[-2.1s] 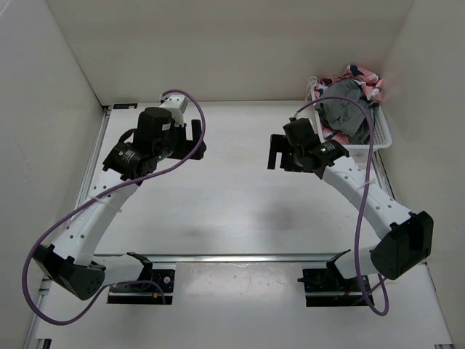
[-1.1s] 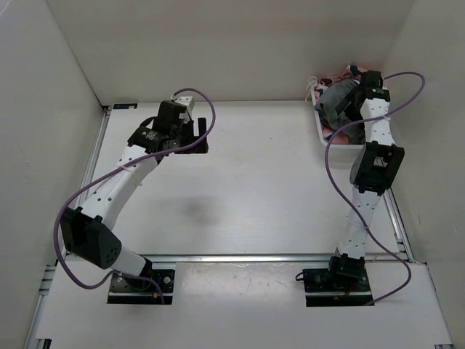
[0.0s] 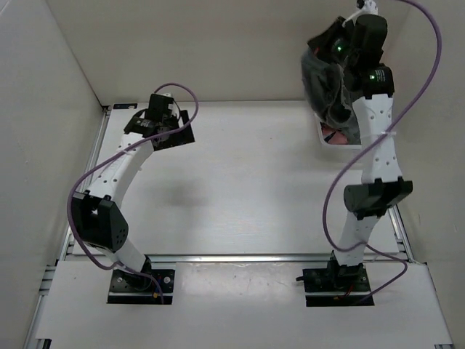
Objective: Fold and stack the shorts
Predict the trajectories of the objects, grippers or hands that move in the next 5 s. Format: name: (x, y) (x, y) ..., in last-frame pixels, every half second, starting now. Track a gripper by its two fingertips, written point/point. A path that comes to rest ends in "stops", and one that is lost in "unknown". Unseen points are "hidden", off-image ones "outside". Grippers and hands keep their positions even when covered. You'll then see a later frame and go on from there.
gray drawstring shorts: (331, 95) (220, 145) (219, 189) (220, 190) (220, 190) (221, 185) (215, 159) (194, 90) (231, 161) stops
robot's left gripper: (168, 146)/(191, 140) (116, 141)/(137, 126) (135, 163)/(155, 149) (172, 231)/(191, 216) (174, 240)/(188, 228) (179, 221)/(179, 221) (147, 126)/(147, 126) (110, 64)/(110, 64) (147, 196)/(163, 179) (151, 204)/(166, 187) (163, 194)/(168, 188)
robot's right gripper: (310, 41)/(310, 41) (268, 50)/(268, 50) (270, 137)/(283, 140) (268, 164)/(283, 170) (268, 160)/(273, 163) (270, 160)/(270, 160) (262, 108)/(262, 108) (277, 63)/(277, 63) (282, 181)/(299, 189) (281, 189)/(293, 204) (274, 192)/(284, 207)

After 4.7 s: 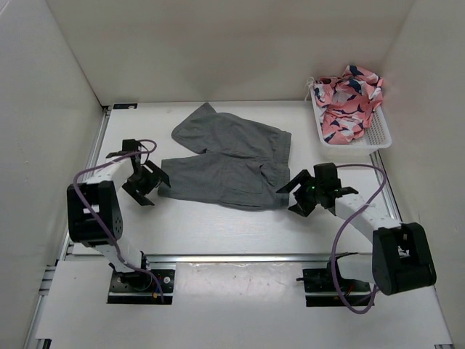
gray drawstring shorts: (231, 161) (229, 157) (220, 143) (206, 151) (204, 167) (210, 175) (212, 178) (215, 187) (217, 193) (218, 195) (221, 180)
robot's left gripper: (154, 203)/(169, 187) (167, 190)/(167, 190) (153, 148)/(153, 148) (90, 91)/(90, 91) (94, 91)/(94, 91) (141, 122)/(141, 122) (140, 113)/(140, 113) (152, 179)/(152, 179) (160, 233)/(177, 216) (166, 242)/(182, 224) (171, 218)/(171, 218)
robot's right gripper: (278, 191)/(288, 207) (273, 197)/(280, 206) (281, 158)/(281, 158) (297, 122)/(297, 122) (312, 129)/(312, 129) (270, 147)/(270, 147) (267, 133)/(267, 133) (283, 170)/(283, 170) (274, 196)/(295, 200) (274, 192)/(291, 203) (278, 196)/(278, 196)

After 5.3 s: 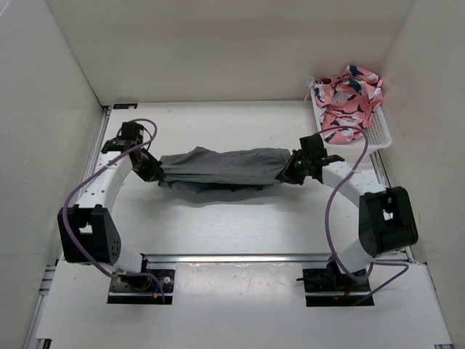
gray drawstring shorts: (222, 169) (224, 191) (224, 191) (224, 191) (224, 190) (220, 190) (214, 189) (215, 185) (220, 177) (213, 177) (204, 181)
robot's left gripper: (162, 177)/(162, 177) (148, 218)/(165, 201) (150, 186)/(166, 174) (161, 170)/(171, 165) (167, 168)/(167, 168) (151, 166)/(151, 166) (140, 174)/(156, 163) (145, 181)/(155, 175) (160, 182)/(162, 180) (170, 184)/(171, 183) (157, 186)/(171, 176)
robot's right gripper: (279, 178)/(279, 178) (284, 200)/(305, 210) (288, 188)/(306, 200) (282, 188)/(296, 197) (282, 188)/(296, 196) (282, 187)/(297, 196) (268, 189)/(285, 198) (278, 192)/(278, 192) (284, 164)/(284, 164) (221, 158)/(221, 158) (188, 180)/(208, 167)

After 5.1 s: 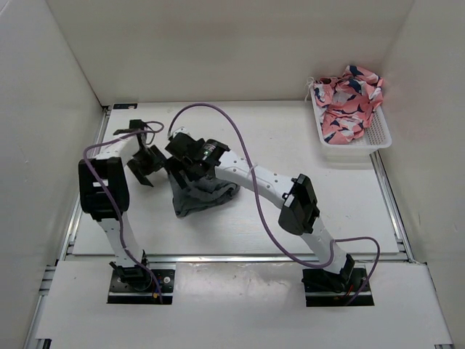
gray drawstring shorts: (203, 182) (203, 182) (203, 181) (197, 177) (192, 173) (197, 174) (215, 179) (214, 183) stops
robot's left gripper: (153, 185)/(168, 174) (156, 159)/(173, 150) (182, 178)/(195, 174) (184, 168)/(184, 168) (183, 166)/(183, 166) (183, 164)/(183, 164) (193, 172)/(193, 172) (192, 182)/(192, 182) (186, 184)/(194, 181) (182, 165)/(194, 161) (186, 174)/(192, 172)
robot's right gripper: (185, 181)/(206, 167) (231, 164)/(252, 161) (229, 186)/(248, 190) (227, 184)/(243, 186) (221, 181)/(228, 182) (233, 180)/(233, 180) (253, 184)/(253, 184) (253, 181)/(261, 181) (234, 184)/(247, 185) (236, 177)/(246, 177) (235, 193)/(243, 193)

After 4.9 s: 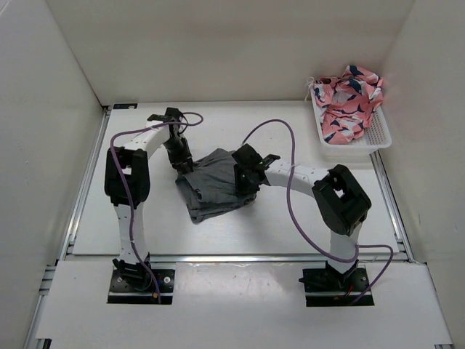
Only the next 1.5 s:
robot's left gripper: (186, 172)/(192, 170) (191, 162)/(198, 160) (173, 128)/(193, 122) (131, 146)/(154, 135)
robot's right gripper: (237, 194)/(243, 193) (231, 190)/(242, 194) (248, 160)/(271, 166) (302, 154)/(327, 165)

